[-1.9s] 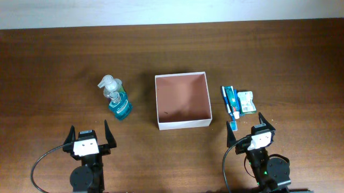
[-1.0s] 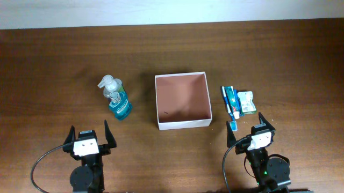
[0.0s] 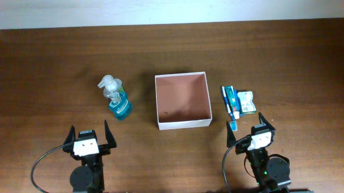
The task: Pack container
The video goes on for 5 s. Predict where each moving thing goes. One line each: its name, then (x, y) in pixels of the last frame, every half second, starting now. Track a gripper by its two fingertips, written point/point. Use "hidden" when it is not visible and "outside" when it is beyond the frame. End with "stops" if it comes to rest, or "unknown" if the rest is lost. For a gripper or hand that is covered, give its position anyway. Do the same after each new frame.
robot's right gripper: (228, 122)/(256, 115) (228, 122)/(256, 115) (234, 125)/(262, 120) (240, 98)/(270, 97) (250, 94)/(279, 92) (244, 96)/(261, 94) (242, 94)/(258, 93) (240, 99)/(254, 99) (240, 103)/(254, 103) (240, 103)/(254, 104) (247, 106)/(263, 108)

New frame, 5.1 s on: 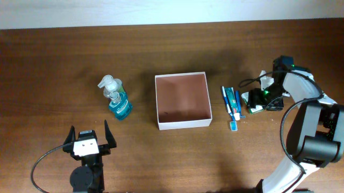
green and white soap packet: (253, 102) (254, 101) (254, 101) (252, 102) (252, 103) (253, 104) (256, 104) (255, 98) (254, 95) stops
robot's right gripper: (247, 108)/(263, 109) (247, 109)/(264, 108) (241, 104)/(261, 98) (238, 104)/(256, 99) (239, 104)/(253, 101) (246, 107)/(257, 107) (248, 103)/(259, 104) (254, 96)/(259, 96) (248, 87)/(262, 88) (243, 96)/(262, 96) (242, 90)/(262, 88)

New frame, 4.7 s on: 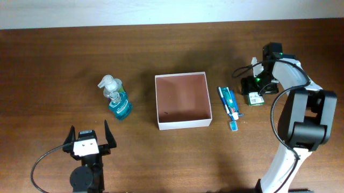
green and white soap packet: (254, 95) (254, 95) (254, 95) (255, 97) (256, 99) (257, 100) (256, 99) (256, 98) (248, 94) (227, 91) (206, 88)
robot's right gripper: (243, 93)/(262, 92) (243, 97)/(262, 95) (244, 98)/(261, 99) (246, 98)/(259, 100) (249, 99)/(256, 100) (251, 101)/(256, 102) (252, 100)/(254, 101) (251, 98)/(254, 99) (242, 87)/(245, 87) (204, 68)/(206, 67) (188, 81)/(190, 80)

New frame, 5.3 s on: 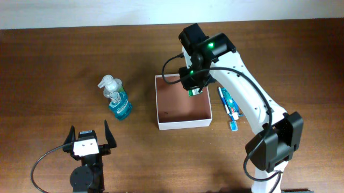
green and white soap packet: (195, 86) (196, 89) (197, 93) (198, 96) (199, 98) stops
robot's right gripper: (189, 86)/(191, 85) (190, 90)/(193, 89) (192, 93)/(195, 93) (193, 98)/(195, 97) (194, 102)/(196, 101) (192, 100)/(200, 99) (190, 93)/(199, 91) (218, 79)/(227, 78) (235, 87)/(239, 87) (230, 103)/(236, 102) (226, 105)/(232, 104)

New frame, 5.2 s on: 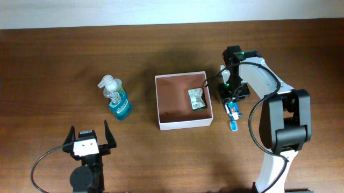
toothpaste tube with white cap: (230, 103) (230, 103) (230, 103) (230, 103) (230, 103) (230, 103) (230, 103) (230, 103) (231, 103) (231, 102) (227, 77)
robot's right gripper: (226, 103)/(232, 102) (226, 102)/(232, 101) (226, 105)/(234, 103) (226, 104)/(233, 103) (226, 104)/(232, 103) (227, 103)/(232, 103) (225, 103)/(233, 102) (224, 105)/(234, 103) (226, 104)/(233, 103) (230, 104)/(230, 104) (232, 71)/(232, 71)

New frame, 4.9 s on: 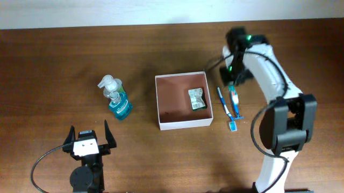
toothpaste tube with white cap: (231, 87) (224, 75) (220, 72) (219, 71) (219, 71) (219, 71) (219, 71) (226, 58) (208, 55) (222, 59) (233, 80)
blue disposable razor: (235, 106) (238, 106) (242, 107) stops
robot's right gripper: (231, 82)/(231, 82) (222, 61)/(222, 61) (217, 60)/(229, 59) (216, 71)/(228, 71) (217, 73)/(228, 74) (211, 72)/(223, 73) (218, 75)/(218, 75) (224, 62)/(224, 62) (207, 57)/(207, 57) (228, 47)/(228, 47) (228, 89)/(229, 89)

